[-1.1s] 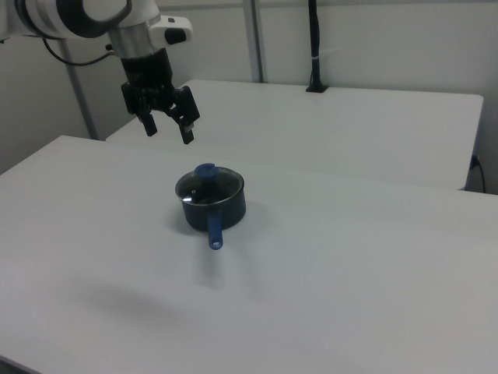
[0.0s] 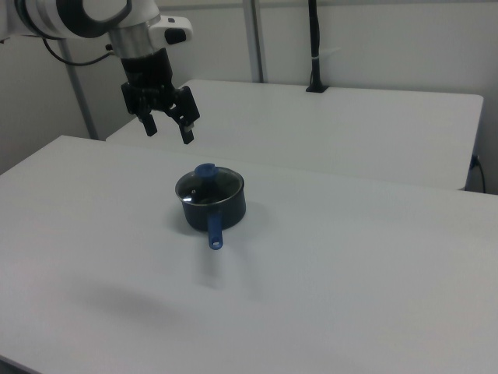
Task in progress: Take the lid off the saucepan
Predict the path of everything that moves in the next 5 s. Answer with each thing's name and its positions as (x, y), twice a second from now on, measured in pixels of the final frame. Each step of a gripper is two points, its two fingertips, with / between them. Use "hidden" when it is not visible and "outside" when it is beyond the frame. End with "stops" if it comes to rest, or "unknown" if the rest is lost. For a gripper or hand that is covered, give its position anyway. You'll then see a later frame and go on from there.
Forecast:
glass lid with blue knob: (209, 185) (209, 185) (209, 185) (209, 184) (208, 184) (207, 183) (209, 180) (208, 182) (187, 228) (167, 273) (177, 290)
robot gripper: (153, 134)/(188, 142) (174, 144)/(197, 152) (195, 154)/(206, 163) (206, 161)/(212, 170) (207, 165)/(213, 174) (207, 168)/(213, 177) (206, 167)/(212, 175) (202, 171)/(209, 179) (177, 217)/(191, 224) (151, 262)/(172, 269) (159, 265)/(186, 276)

